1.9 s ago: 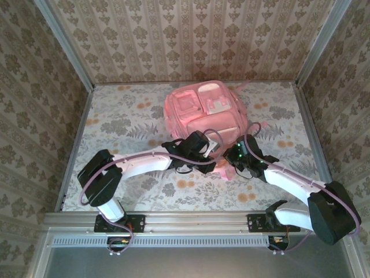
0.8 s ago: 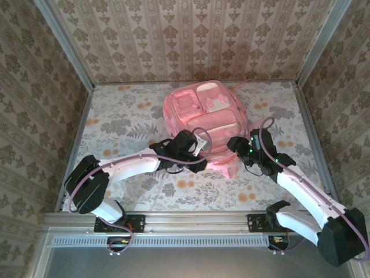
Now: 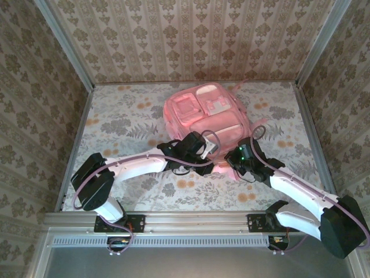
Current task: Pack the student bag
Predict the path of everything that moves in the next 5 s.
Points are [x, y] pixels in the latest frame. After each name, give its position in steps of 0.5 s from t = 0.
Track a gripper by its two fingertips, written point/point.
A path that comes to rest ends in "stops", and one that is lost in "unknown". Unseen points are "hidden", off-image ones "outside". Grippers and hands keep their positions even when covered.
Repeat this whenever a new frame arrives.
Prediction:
pink backpack: [208, 123] [208, 123] [207, 123] [206, 121] [206, 119] [207, 117] stops
robot's left gripper: [212, 169]/[212, 169] [206, 166]/[206, 166] [206, 167]/[206, 167] [207, 167]/[207, 167] [226, 155]/[226, 155] [231, 153]/[231, 153] [229, 155]/[229, 155] [225, 152]/[225, 153] [222, 152]/[222, 152] [215, 151]/[215, 151] [213, 152]/[213, 152]
robot's right gripper: [227, 157]/[227, 157] [228, 154]/[231, 157] [223, 154]/[229, 162] [220, 155]/[221, 155] [230, 143]/[233, 144] [240, 143]/[248, 154] [235, 145]/[235, 145] [234, 145]/[234, 145] [234, 144]/[234, 144] [234, 144]/[234, 145] [226, 135]/[232, 146]

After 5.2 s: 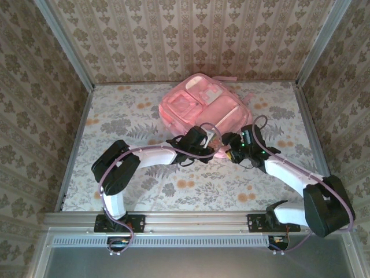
pink backpack: [206, 114] [206, 114] [207, 114] [207, 113] [207, 112] [208, 112] [209, 112] [209, 111] [209, 111] [207, 119] [200, 124]
robot's left gripper: [212, 153]/[212, 153] [212, 154]/[212, 154] [214, 154]/[215, 154] [218, 150]/[218, 150] [219, 152]/[219, 152] [222, 147]/[222, 147] [210, 148]/[210, 148] [198, 145]/[198, 145] [190, 142]/[196, 143] [168, 132]/[187, 135] [145, 133]/[165, 133]
robot's right gripper: [220, 140]/[226, 152] [231, 147]/[235, 160] [229, 150]/[229, 155] [231, 140]/[235, 151] [229, 145]/[230, 148] [238, 141]/[238, 141] [239, 141]/[239, 141] [239, 141]/[239, 141] [239, 141]/[239, 142] [223, 155]/[223, 155] [174, 170]/[180, 171]

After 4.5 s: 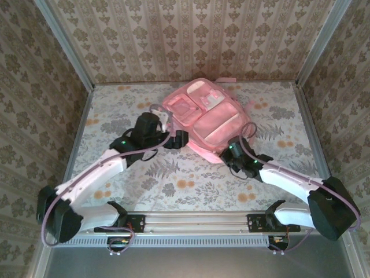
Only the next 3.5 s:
pink backpack: [207, 119] [200, 124] [193, 130] [188, 133] stops
robot's left gripper: [168, 132]/[186, 135] [145, 133]/[164, 133] [128, 134]/[149, 133] [104, 147]/[125, 144] [105, 140]/[125, 137] [110, 129]/[130, 128] stops
robot's right gripper: [222, 155]/[223, 155] [173, 170]/[179, 171] [167, 167]/[186, 164] [230, 129]/[252, 127] [255, 139]/[277, 141] [256, 135]/[275, 138] [247, 126]/[267, 126] [247, 126]/[266, 126]

